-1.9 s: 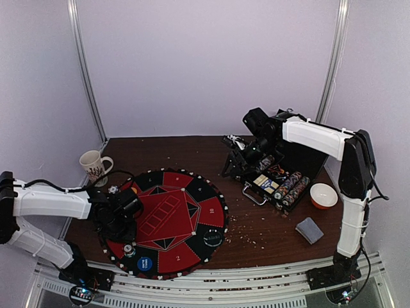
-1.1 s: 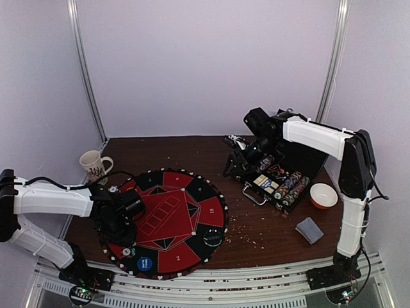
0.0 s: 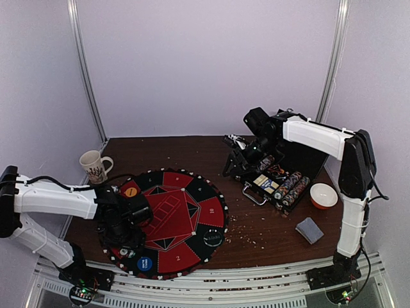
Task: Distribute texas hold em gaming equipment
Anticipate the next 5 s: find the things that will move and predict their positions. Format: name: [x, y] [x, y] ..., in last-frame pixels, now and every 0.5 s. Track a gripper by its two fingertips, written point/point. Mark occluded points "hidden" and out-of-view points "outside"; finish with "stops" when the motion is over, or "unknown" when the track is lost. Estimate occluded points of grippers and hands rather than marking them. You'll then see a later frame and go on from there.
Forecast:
left gripper: [120, 249]/[138, 251] [116, 254]/[135, 254] [120, 254]/[134, 254] [120, 254]/[134, 254] [122, 251]/[137, 252] [131, 230]/[148, 233] [141, 194]/[157, 196] [142, 188]/[158, 191] [142, 189]/[158, 191] [143, 188]/[158, 191] [170, 181]/[181, 180]
right gripper: [223, 175]/[229, 176] [223, 176]/[229, 176] [223, 176]/[229, 176] [223, 176]/[229, 176] [225, 175]/[231, 176] [247, 160]/[253, 160] [241, 165]/[249, 165] [239, 170]/[247, 169] [239, 173]/[246, 170] [240, 173]/[245, 171] [228, 170]/[233, 169]

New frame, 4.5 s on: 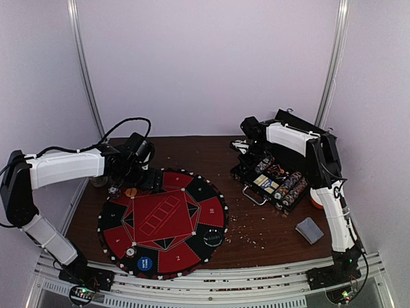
left gripper: [142, 189]/[158, 191] [169, 181]/[180, 180] [196, 173]/[203, 169] [217, 167]/[220, 160] [184, 192]/[189, 189] [150, 228]/[157, 228] [126, 250]/[136, 251] [123, 253]/[133, 254] [124, 254]/[134, 256] [124, 254]/[134, 257] [125, 254]/[138, 256]
right gripper: [240, 173]/[245, 171] [229, 170]/[234, 170] [217, 168]/[222, 168] [208, 165]/[213, 167] [209, 166]/[216, 168] [211, 167]/[219, 169] stops

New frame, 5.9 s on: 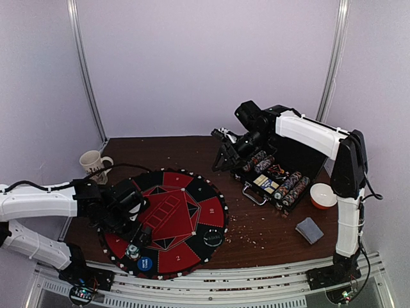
left gripper: [128, 241]/[142, 248] [127, 248]/[140, 254] [126, 251]/[138, 258] [125, 251]/[136, 257] [129, 238]/[138, 243] [139, 210]/[147, 215] [119, 239]/[135, 240] [118, 247]/[134, 248] [117, 256]/[133, 257] [117, 254]/[132, 255] [118, 252]/[132, 253]
right gripper: [213, 171]/[221, 171] [213, 171]/[221, 171] [213, 171]/[222, 171] [213, 171]/[222, 171] [215, 172]/[223, 172] [218, 173]/[226, 172] [231, 171]/[240, 172] [232, 169]/[241, 170] [234, 167]/[243, 168] stops

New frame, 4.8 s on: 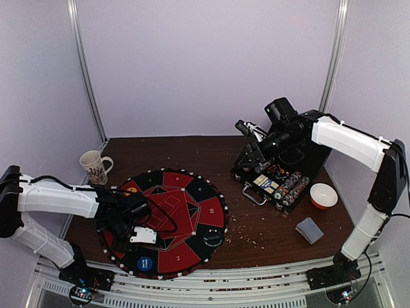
left gripper: [117, 252]/[131, 253] [118, 252]/[132, 253] [121, 243]/[134, 244] [124, 234]/[137, 235] [128, 226]/[139, 226] [150, 188]/[162, 179] [167, 159]/[180, 141] [164, 159]/[177, 140] [161, 160]/[174, 140] stops
right gripper: [234, 167]/[243, 168] [235, 166]/[244, 167] [239, 163]/[248, 164] [244, 159]/[253, 160] [248, 155]/[257, 157] [267, 177]/[281, 180] [283, 199]/[303, 201] [287, 212]/[309, 209] [291, 225]/[316, 217] [296, 222]/[322, 218] [301, 210]/[329, 217]

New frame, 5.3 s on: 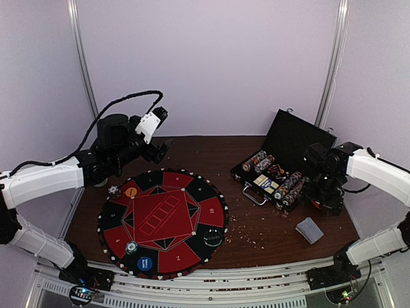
blue-backed card deck: [309, 230] [309, 230] [310, 231] [311, 231] [311, 232] [310, 231] [309, 230] [309, 230] [309, 230] [308, 229] [297, 229]
left gripper: [158, 162]/[172, 141] [158, 162]/[172, 141] [158, 163]/[173, 141] [159, 164]/[174, 142] [158, 165]/[174, 143] [159, 166]/[175, 145] stops
right gripper: [304, 204]/[332, 216] [300, 213]/[328, 231] [299, 218]/[323, 237] [300, 220]/[323, 238] [303, 224]/[327, 241] [301, 223]/[324, 241] [300, 222]/[322, 241] [301, 222]/[322, 241] [301, 223]/[322, 241] [301, 225]/[318, 242] [295, 228]/[308, 241]

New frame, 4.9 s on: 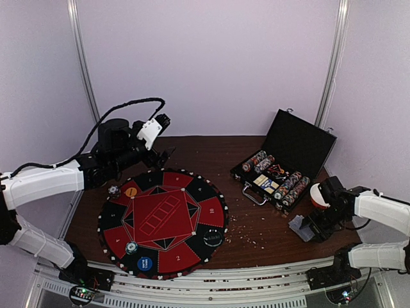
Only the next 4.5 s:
blue-backed card deck: [302, 228] [281, 229] [264, 228] [257, 229] stops
right gripper: [300, 228]/[313, 241] [279, 230]/[293, 240] [262, 230]/[278, 237] [255, 231]/[272, 237] [250, 219]/[276, 226] [252, 218]/[274, 222] [256, 221]/[268, 223] [256, 237]/[266, 240] stops

